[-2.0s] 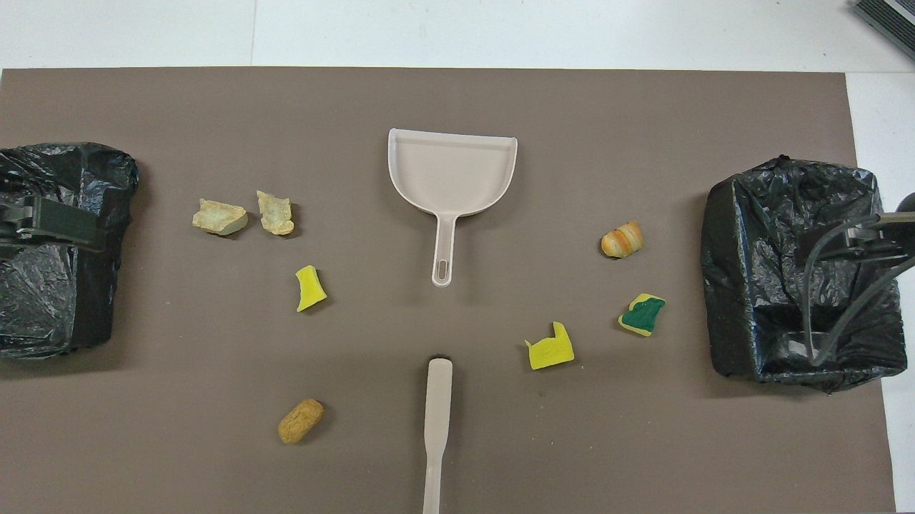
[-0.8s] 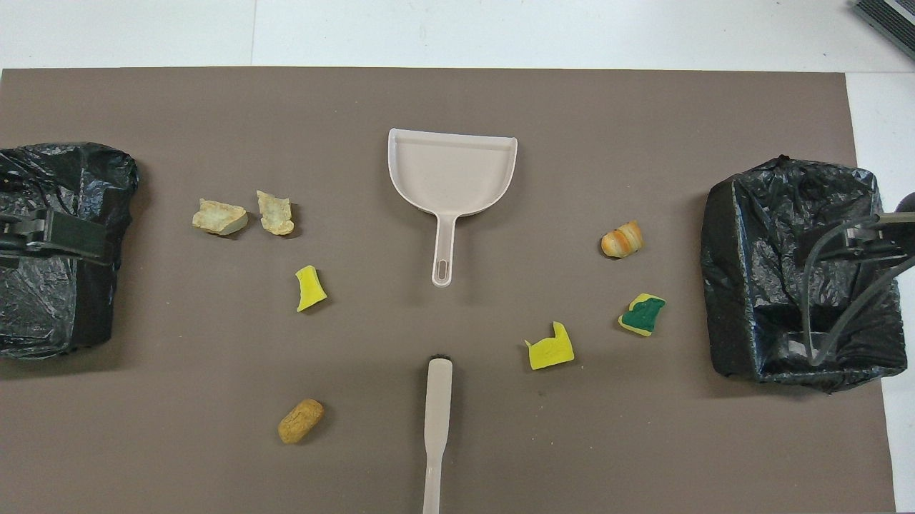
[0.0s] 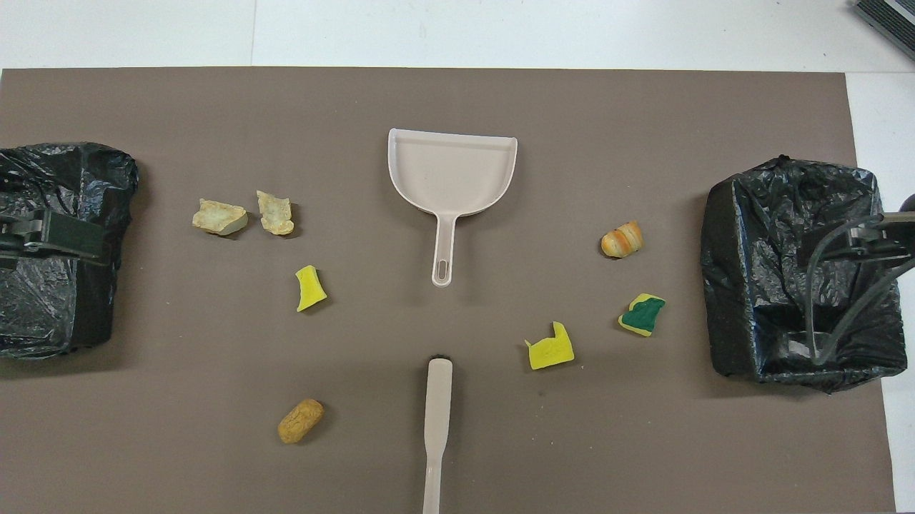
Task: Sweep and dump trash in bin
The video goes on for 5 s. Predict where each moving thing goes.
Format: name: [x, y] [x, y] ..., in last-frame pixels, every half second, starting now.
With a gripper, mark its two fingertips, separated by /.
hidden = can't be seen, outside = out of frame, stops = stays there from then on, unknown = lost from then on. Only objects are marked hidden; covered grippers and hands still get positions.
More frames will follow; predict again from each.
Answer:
beige dustpan: [452, 203] [452, 203] [452, 203] [452, 203] [452, 203] [452, 203] [452, 203] [457, 199] [488, 179] [522, 161] [531, 185]
beige hand brush: [436, 440] [436, 440] [436, 440] [436, 440] [436, 440] [436, 440] [436, 440] [436, 440] [435, 441] [434, 443] [401, 446]
robot's left gripper: [87, 251]/outside [84, 252]/outside [130, 277]/[41, 277] [242, 373]/[162, 359] [359, 452]/[290, 438] [425, 477]/[364, 466] [458, 488]/[401, 480] [463, 500]/[406, 494] [449, 500]/[393, 495] [434, 484]/[414, 483] [411, 478]/[395, 479]
robot's right gripper: [870, 254]/[791, 254] [811, 247]/[740, 252] [741, 238]/[675, 244] [626, 242]/[567, 237] [540, 241]/[484, 231] [476, 230]/[426, 226] [453, 239]/[419, 238] [452, 237]/[434, 237] [502, 212]/[484, 212] [579, 206]/[562, 214] [611, 220]/[599, 235]

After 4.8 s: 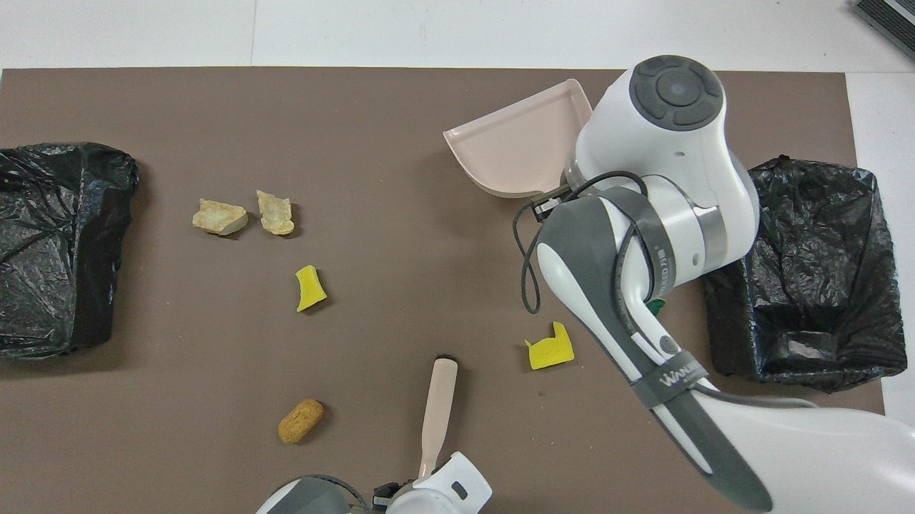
beige dustpan: [528, 158] [535, 223] [523, 247] [514, 266] [517, 273] [518, 276] [515, 283] [506, 312] [502, 317] stops
beige hand brush: [433, 443] [356, 450] [323, 464] [308, 466] [316, 439] [317, 395] [317, 353] [341, 342] [330, 325] [283, 294] [216, 263]
small yellow sponge scrap: [310, 288] [310, 288] [310, 288] [310, 288] [310, 288] [310, 286] [314, 280] [338, 251] [342, 237] stops
brown oval nugget: [300, 421] [300, 421] [300, 421] [300, 421] hidden hidden hidden [356, 295] [372, 293] stops
robot's left gripper: [429, 480]/[414, 480] [372, 493]/[355, 498] [343, 497]/[330, 511] [350, 485]/[341, 501] [362, 447]/[356, 463] [348, 392]/[343, 407] [353, 363]/[341, 375] [356, 369]/[341, 373] [350, 361]/[335, 364] [289, 321]/[273, 322] [203, 290]/[186, 290]
robot's right gripper: [609, 209]/[595, 221] [608, 239]/[601, 257] [587, 255]/[585, 274] [571, 265]/[570, 284] [573, 264]/[573, 283] [573, 265]/[573, 283] [567, 282]/[568, 301] [561, 290]/[564, 308] stops

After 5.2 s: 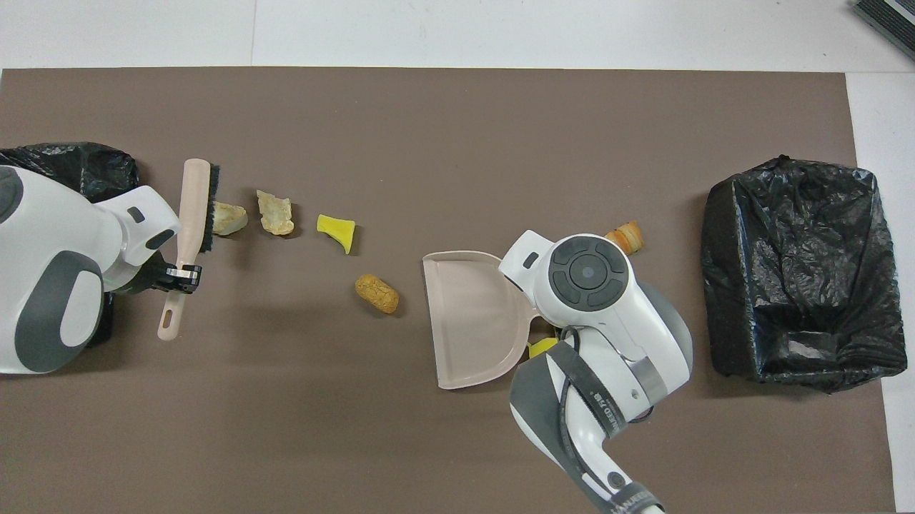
beige hand brush: [186, 250] [164, 231] [187, 227] [236, 244] [310, 292] [370, 327] [404, 343] [402, 355] [384, 382] [394, 394] [412, 390]
wide pale bread piece: [219, 217] [221, 217] [234, 220] [280, 234] [356, 281] [417, 310] [451, 327] [457, 330] stops
jagged pale croissant piece: [274, 213] [274, 213] [274, 213] [302, 206] [377, 252] [432, 279] [458, 290] stops
small yellow sponge scrap: [337, 233] [337, 233] [337, 233] [337, 233] [381, 285] [440, 315] [478, 332] [488, 334] stops
brown oval nugget: [377, 293] [377, 293] [377, 293] [377, 293] [379, 315] hidden [422, 356] [422, 358] [415, 362] [418, 354] [429, 346]
robot's left gripper: [173, 276]/[157, 273] [147, 261]/[132, 257] [171, 258]/[157, 252] [229, 279]/[217, 271] [297, 323]/[285, 315] [372, 368]/[359, 361] [411, 379]/[396, 375] [401, 396]/[385, 396] [386, 428]/[370, 434] [414, 425]/[400, 431] [430, 419]/[415, 423]
robot's right gripper: [553, 293]/[556, 311] [554, 299]/[555, 317] [552, 303]/[552, 321] [550, 304]/[550, 323] [548, 307]/[548, 326] stops

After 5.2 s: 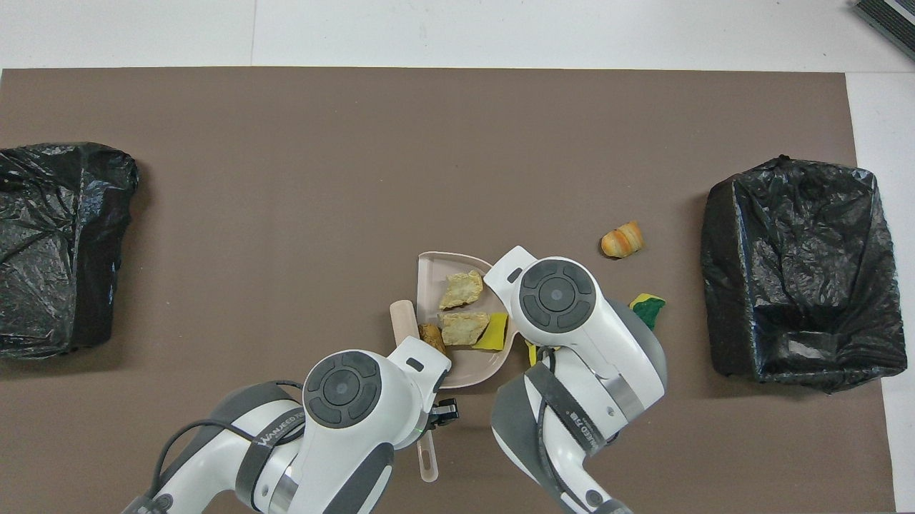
beige dustpan: [489, 320] [489, 318] [496, 311] [533, 288] [585, 266] [699, 245] [808, 256] [877, 263] [897, 263] [897, 264] [904, 266]
beige hand brush: [415, 390] [410, 405] [399, 433] [406, 462] stops
wide pale bread piece: [463, 327] [465, 324] [470, 316] [507, 293] [561, 271] [675, 252] [785, 264] [856, 272] [879, 273] [837, 280] [776, 291]
jagged pale croissant piece: [460, 290] [460, 288] [467, 280] [503, 256] [557, 233] [669, 212] [778, 223] [854, 230] [880, 230] [840, 230] [777, 232]
small yellow sponge scrap: [490, 333] [492, 324] [500, 317] [539, 293] [593, 273] [710, 254] [823, 266] [893, 279] [910, 285] [896, 287] [880, 292]
brown oval nugget: [433, 346] [439, 351] [443, 346] [479, 326] [531, 304] [646, 284] [756, 295] [823, 302] [834, 298] [821, 310] [816, 334]
robot's left gripper: [432, 420]/[416, 422] [422, 435]/[406, 438] [411, 458]/[395, 463] [417, 498]/[401, 501] outside [424, 513]/outside outside [428, 501]/[383, 507] [388, 400]/[329, 407] [251, 333]/[176, 329] [116, 323]/[22, 308]
robot's right gripper: [542, 310]/[542, 328] [543, 308]/[543, 326] [550, 300]/[550, 318] [590, 276]/[591, 295] [665, 247]/[664, 267] [786, 233]/[787, 253] [893, 239]/[895, 260] outside outside outside outside

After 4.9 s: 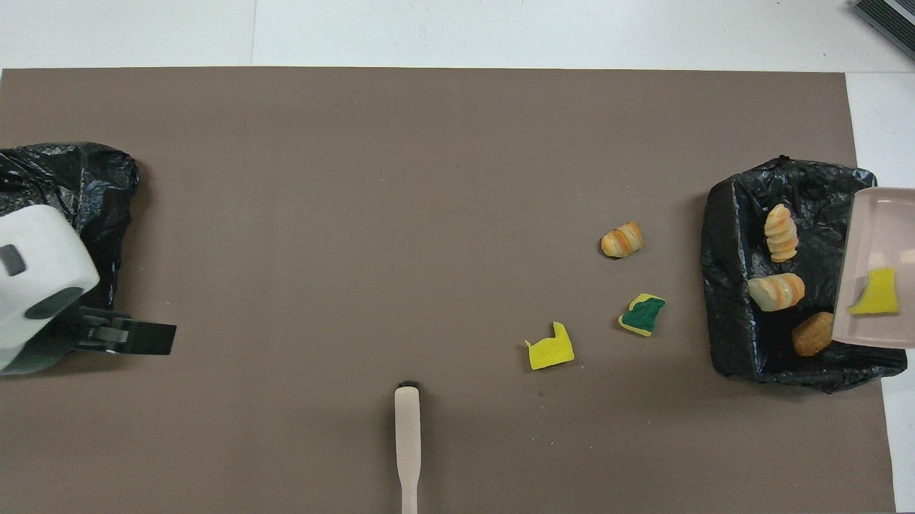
beige dustpan: [904, 267] [908, 261] [906, 254] [898, 248] [862, 240] [791, 226] [697, 223] [601, 233] [530, 233] [457, 235] [407, 237]
small yellow sponge scrap: [875, 293] [899, 287] [895, 284] [864, 281] [838, 280] [839, 281] hidden hidden [839, 281] stops
robot's left gripper: [123, 329]/[29, 314] [112, 267]/[19, 254] [86, 251]/outside stops
robot's right gripper: outside outside outside outside outside [899, 273]/[883, 291] [759, 284]/[739, 294] [624, 279]/[603, 282] [493, 270]/[473, 270] [415, 270]/[396, 269] [423, 262]/[379, 261]

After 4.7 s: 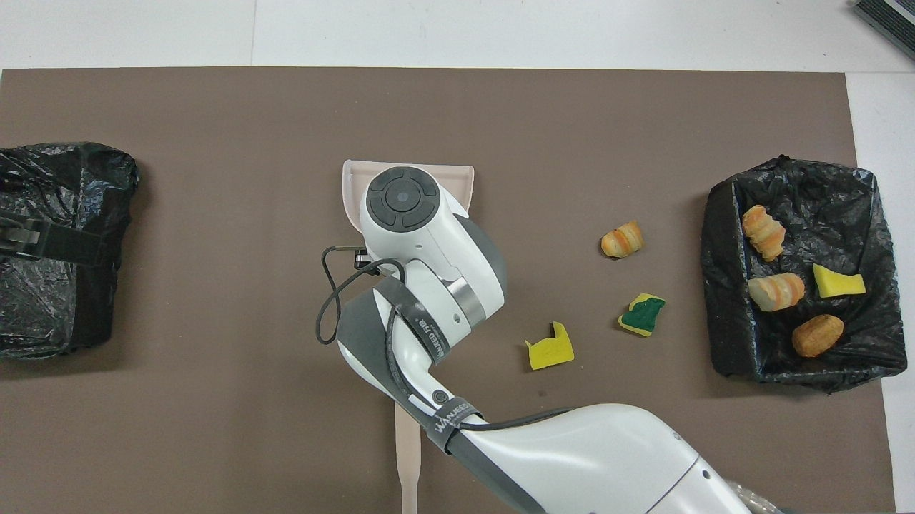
beige hand brush: [407, 464] [407, 464] [407, 464] [407, 464] [407, 464] [407, 464] [407, 464] [407, 464] [407, 464] [432, 453] [479, 430]
robot's left gripper: [87, 250]/outside [87, 250]/outside [87, 250]/outside [87, 250]/outside [87, 250]/outside [87, 250]/outside [96, 265]/[2, 248] [228, 266]/[145, 255] [368, 275]/[300, 270] [423, 273]/[367, 271] [423, 265]/[369, 264]
robot's right gripper: [412, 271]/[390, 270] [432, 263]/[375, 261] [448, 306]/[385, 307] [450, 380]/[387, 380] [444, 452]/[384, 451] [437, 509]/[381, 506] outside outside outside [447, 505]/[432, 503] [502, 476]/[486, 475]

